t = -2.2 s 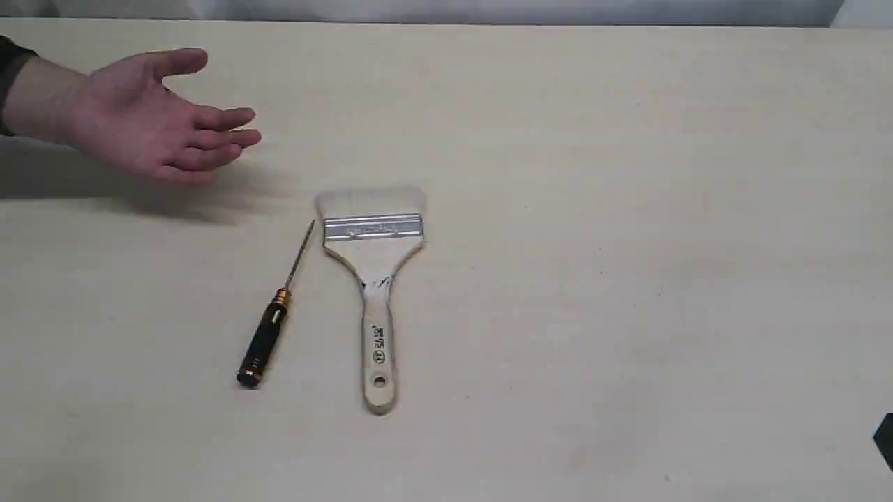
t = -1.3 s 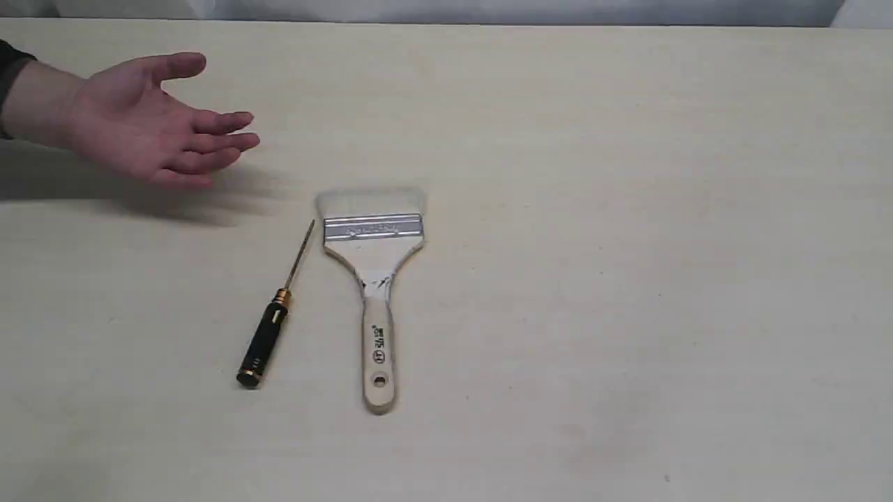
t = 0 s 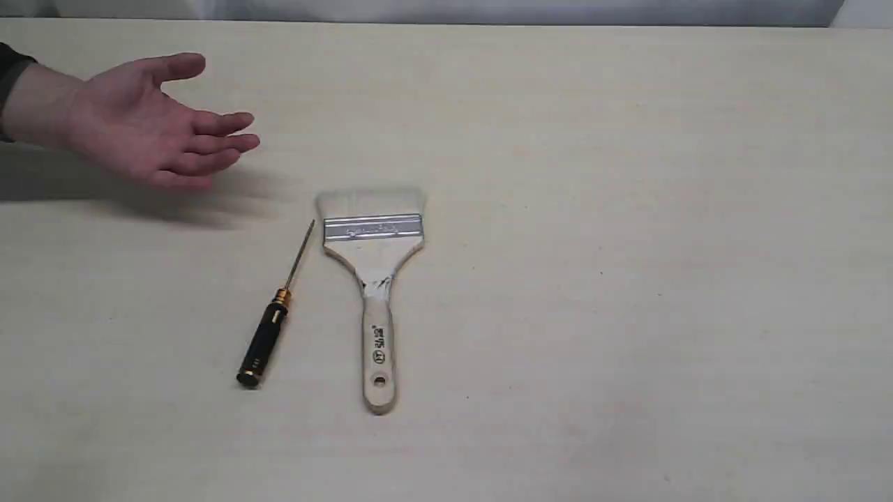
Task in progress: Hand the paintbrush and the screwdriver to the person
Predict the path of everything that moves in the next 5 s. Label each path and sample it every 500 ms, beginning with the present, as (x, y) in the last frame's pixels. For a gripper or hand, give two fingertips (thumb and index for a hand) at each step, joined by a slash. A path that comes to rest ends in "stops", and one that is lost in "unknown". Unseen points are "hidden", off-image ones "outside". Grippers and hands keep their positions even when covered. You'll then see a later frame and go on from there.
wide wooden paintbrush: (374, 275) (374, 275) (374, 275) (376, 272) (292, 183) (148, 106) (91, 173) (35, 160) hidden hidden hidden
black and gold screwdriver: (272, 321) (272, 321) (272, 321) (271, 321) (269, 320) (269, 319) (269, 319) (269, 319) (269, 317) (208, 224) (138, 106)
person's hand: (202, 63)/(253, 120) (205, 60)/(254, 115) (207, 59)/(256, 113) (208, 66)/(258, 120) (221, 81)/(272, 141) (232, 116)/(292, 187) (142, 187)/(226, 255) (21, 237)/(123, 293) outside (260, 18)/(313, 106) (244, 64)/(303, 157)
robot's right gripper: outside (604, 169)/(669, 141) (353, 237)/(417, 208) (349, 326)/(398, 306) (353, 224)/(382, 207) (103, 162)/(138, 146) (140, 211)/(208, 166) (152, 135)/(211, 93) (273, 340)/(309, 292) (288, 324)/(301, 303) (120, 105)/(145, 83)

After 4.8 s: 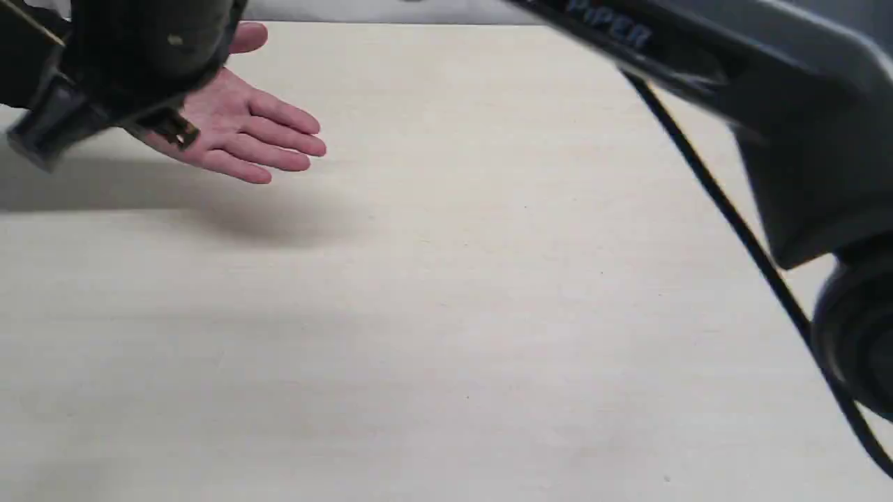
black and gold screwdriver: (119, 89) (155, 130) (142, 160) hidden hidden hidden hidden hidden hidden hidden hidden
person's hand: (265, 33)/(318, 127) (209, 117)/(278, 196) (154, 208)/(239, 231) outside outside outside outside outside outside outside outside
robot's right gripper: (124, 128)/(148, 105) (173, 173)/(192, 152) (230, 5)/outside (385, 11)/(392, 4) (618, 179)/(626, 175) outside outside outside outside outside outside

